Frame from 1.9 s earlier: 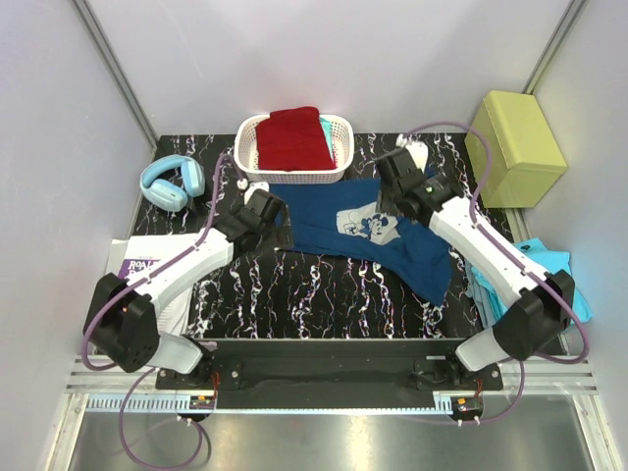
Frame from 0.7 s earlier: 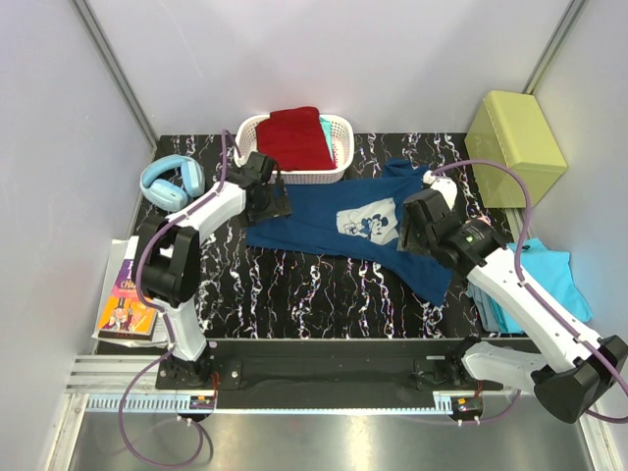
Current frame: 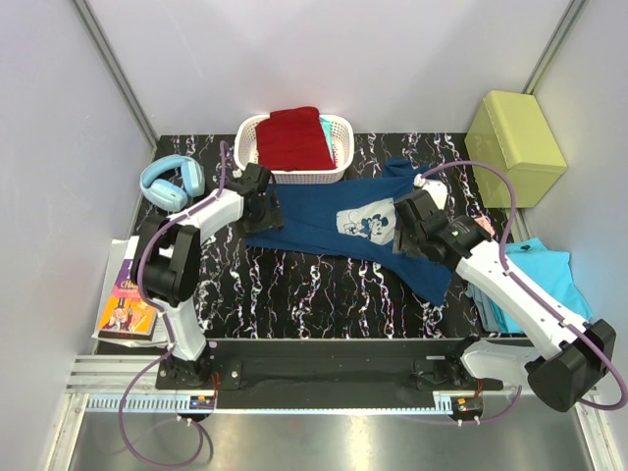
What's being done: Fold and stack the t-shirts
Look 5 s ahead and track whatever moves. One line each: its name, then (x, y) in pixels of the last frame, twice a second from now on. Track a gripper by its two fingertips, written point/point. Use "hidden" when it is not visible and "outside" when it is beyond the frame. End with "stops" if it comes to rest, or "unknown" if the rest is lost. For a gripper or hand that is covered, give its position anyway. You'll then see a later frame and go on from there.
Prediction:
robot's left gripper: (255, 237)/(279, 230) (261, 239)/(273, 236) (259, 236)/(264, 234) (253, 235)/(264, 232) (253, 233)/(259, 231) (256, 230)/(256, 230) (267, 245)/(267, 245) (257, 260)/(257, 260) stops
robot's right gripper: (399, 244)/(422, 247) (400, 248)/(422, 251) (400, 250)/(421, 253) (399, 250)/(420, 252) (399, 251)/(420, 254) (399, 252)/(419, 254) (393, 254)/(412, 256) (393, 266)/(412, 269) (401, 295)/(419, 302) (415, 285)/(429, 291) (425, 288)/(425, 288)

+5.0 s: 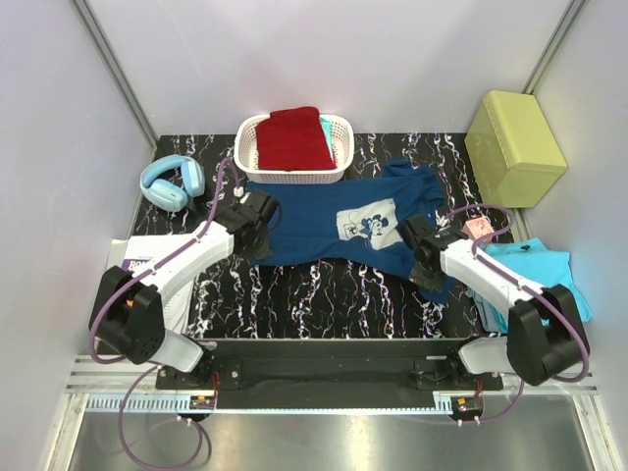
dark blue Mickey Mouse t-shirt: (357, 226) (353, 234) (352, 246) (351, 244) (353, 237) (353, 233) stops
robot's left gripper: (259, 258)/(259, 258) (251, 262)/(251, 262) (248, 291)/(248, 291) (255, 276)/(255, 276) (240, 261)/(240, 261) (247, 251)/(247, 251) (241, 242)/(254, 239) (251, 240)/(271, 237) (260, 256)/(278, 254) stops
robot's right gripper: (426, 288)/(426, 288) (433, 285)/(433, 285) (436, 307)/(436, 307) (434, 283)/(434, 283) (437, 271)/(437, 271) (440, 253)/(440, 253) (430, 239)/(449, 248) (408, 243)/(434, 252) (417, 279)/(437, 288) (412, 283)/(427, 289) (413, 273)/(424, 279)

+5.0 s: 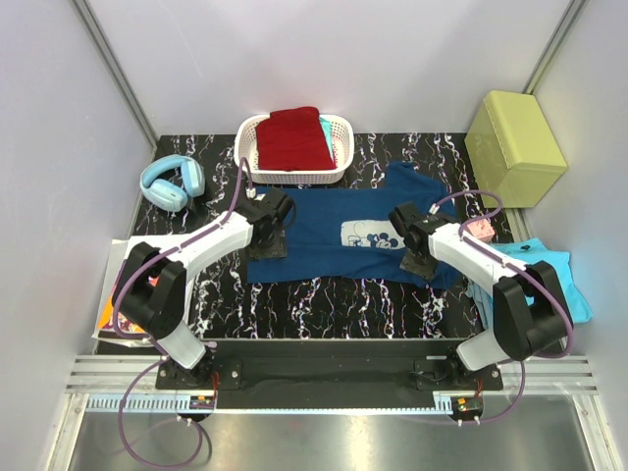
robot's right gripper: (413, 273)/(424, 279) (414, 276)/(425, 285) (413, 270)/(421, 279) (419, 286)/(428, 296) (418, 284)/(427, 295) (421, 283)/(425, 288) (423, 286)/(423, 286) (428, 250)/(428, 250) (437, 235)/(437, 235) (442, 212)/(442, 212) (443, 197)/(443, 197)

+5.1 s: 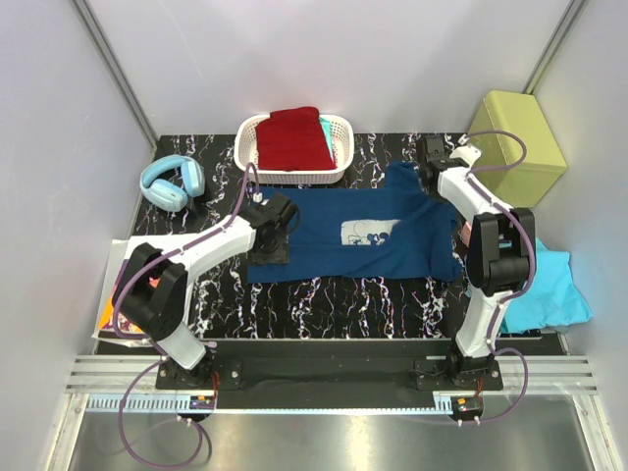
dark blue Mickey Mouse t-shirt: (356, 230) (357, 228) (357, 228) (357, 228) (356, 228) (330, 241) (322, 246) stops
robot's left gripper: (263, 265)/(280, 265) (263, 268)/(280, 267) (264, 266)/(281, 265) (270, 272)/(285, 272) (281, 272)/(281, 272) (248, 289)/(248, 289) (232, 277)/(255, 273) (252, 269)/(277, 267) (259, 272)/(283, 271) (260, 276)/(284, 275) (263, 283)/(284, 283)
robot's right gripper: (443, 196)/(443, 196) (437, 192)/(445, 198) (431, 156)/(454, 172) (407, 218)/(434, 228) (414, 210)/(441, 222) (411, 212)/(438, 224) (407, 217)/(439, 227) (413, 296)/(428, 303) (409, 291)/(423, 300) (414, 293)/(414, 293) (418, 295)/(418, 295)

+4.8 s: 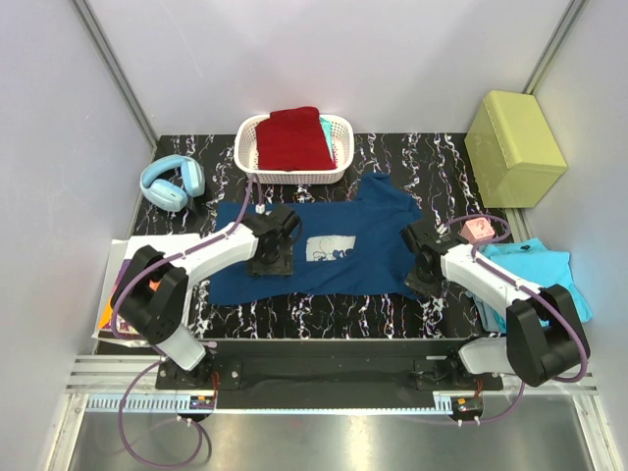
robot's left gripper: (261, 277)/(284, 277) (272, 288)/(283, 288) (275, 289)/(283, 288) (273, 289)/(283, 289) (263, 277)/(289, 276) (254, 231)/(275, 226) (249, 190)/(273, 184) (245, 211)/(269, 207) (243, 218)/(266, 214) stops
robot's right gripper: (417, 294)/(417, 294) (419, 296)/(419, 296) (430, 296)/(430, 296) (439, 295)/(440, 296) (414, 250)/(445, 269) (408, 198)/(437, 213) (398, 170)/(407, 174) (380, 169)/(390, 175) (375, 175)/(388, 182) (382, 180)/(382, 180) (391, 161)/(391, 161)

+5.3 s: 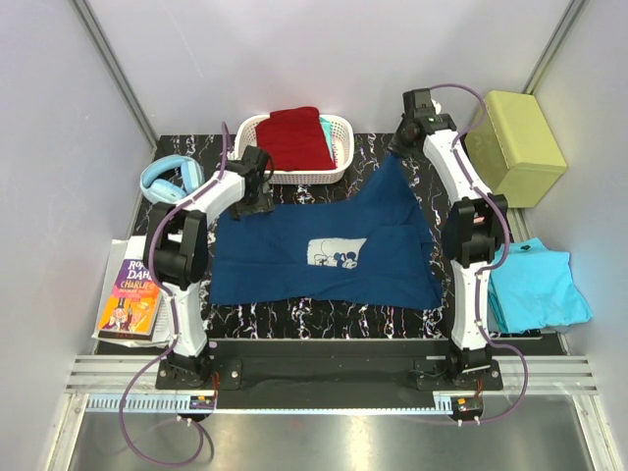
dark blue Mickey Mouse t-shirt: (329, 248) (328, 249) (328, 249) (326, 249) (326, 249) (326, 249) (326, 249) (325, 249) (325, 251) (325, 256) (327, 265)
robot's left gripper: (241, 220)/(264, 215) (228, 222)/(250, 215) (231, 207)/(251, 201) (219, 214)/(234, 208) (221, 206)/(238, 199) (223, 203)/(238, 197) (226, 209)/(237, 205) (231, 208)/(231, 208) (228, 207)/(228, 207) (234, 221)/(234, 221) (222, 239)/(222, 239)
robot's right gripper: (395, 153)/(395, 153) (396, 166)/(396, 166) (391, 168)/(391, 168) (390, 171)/(390, 171) (390, 169)/(390, 169) (390, 171)/(390, 171) (390, 171)/(390, 171) (390, 171)/(390, 171) (402, 168)/(402, 168) (408, 193)/(408, 193) (414, 217)/(414, 217)

